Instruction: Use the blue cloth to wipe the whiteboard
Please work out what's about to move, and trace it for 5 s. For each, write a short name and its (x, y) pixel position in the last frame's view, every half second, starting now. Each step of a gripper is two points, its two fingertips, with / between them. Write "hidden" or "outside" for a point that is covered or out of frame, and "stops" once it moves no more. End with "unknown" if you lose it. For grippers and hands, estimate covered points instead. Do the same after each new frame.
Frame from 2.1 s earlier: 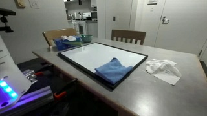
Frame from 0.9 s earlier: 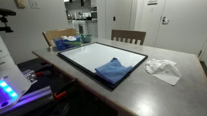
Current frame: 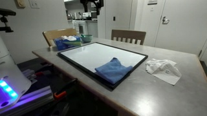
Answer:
gripper: (98, 15)/(87, 12) (104, 18)/(93, 16) (106, 22)/(95, 19) (110, 28)/(99, 25) (114, 34)/(102, 32) (117, 43)/(105, 40) (117, 46)/(106, 42) (120, 50)/(106, 46) (120, 60)/(105, 55) (118, 67)/(104, 60) (122, 68)/(108, 61)

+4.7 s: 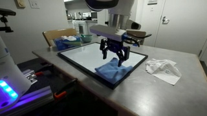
blue cloth: (113, 71) (113, 71) (114, 71) (115, 72) (115, 72) (117, 71) (119, 70) (121, 69) (122, 68) (124, 66) (128, 64)
gripper: (119, 66)/(105, 60) (122, 69)/(108, 62) (118, 73)/(105, 65) (118, 77)/(107, 68) (118, 75)/(113, 72) (116, 73)/(115, 72) (119, 72)/(117, 71) (121, 71)/(119, 70) (122, 69)/(120, 68) (123, 67)/(122, 66) (127, 65)/(126, 64)

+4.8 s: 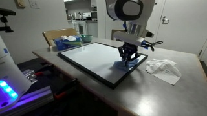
blue cloth: (126, 65) (130, 63) (134, 61) (136, 59) (135, 57) (132, 56) (130, 55) (129, 54) (128, 55) (125, 56) (123, 58)
gripper: (126, 66)/(124, 65) (130, 64)/(128, 63) (133, 62)/(132, 62) (135, 61)/(134, 60) (135, 58)/(133, 58) (132, 57)/(130, 56) (129, 55)/(127, 55) (128, 55)/(127, 55) (127, 56)/(126, 55) (125, 58)/(123, 57) (122, 59)/(121, 58)

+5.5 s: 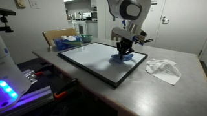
blue cloth: (122, 58) (121, 58) (119, 60) (117, 61) (113, 64) (108, 66) (103, 69) (100, 69) (97, 67) (94, 64) (95, 62)
gripper: (121, 59)/(119, 58) (120, 60)/(119, 59) (118, 61)/(117, 60) (116, 63)/(115, 62) (113, 65)/(112, 64) (107, 68)/(106, 66) (102, 70)/(102, 69) (99, 70)/(98, 69) (96, 68)/(95, 67) (92, 65)/(91, 64) (93, 64)/(92, 63)

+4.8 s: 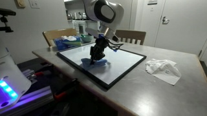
blue cloth: (93, 63) (98, 61) (104, 59) (110, 57) (116, 54) (120, 53) (121, 52) (120, 51) (117, 50) (115, 49) (114, 49)
gripper: (92, 65)/(91, 64) (97, 63)/(96, 62) (103, 61)/(102, 60) (108, 59)/(107, 58) (115, 56)/(114, 56) (120, 54)/(119, 54) (121, 53)/(120, 53) (120, 53)/(118, 52) (116, 52)/(115, 51) (114, 51)/(113, 51) (114, 51)/(112, 51)

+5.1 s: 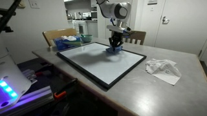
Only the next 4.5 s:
blue cloth: (114, 49) (108, 51) (104, 52) (101, 53) (98, 54) (96, 54) (89, 56) (82, 58) (80, 59) (74, 57)
gripper: (113, 51)/(112, 51) (107, 52)/(106, 52) (103, 53)/(102, 53) (100, 54)/(99, 54) (99, 55)/(98, 54) (97, 55)/(96, 55) (89, 57)/(88, 57) (81, 60)/(80, 59) (78, 61)/(77, 60) (73, 59)/(72, 59)

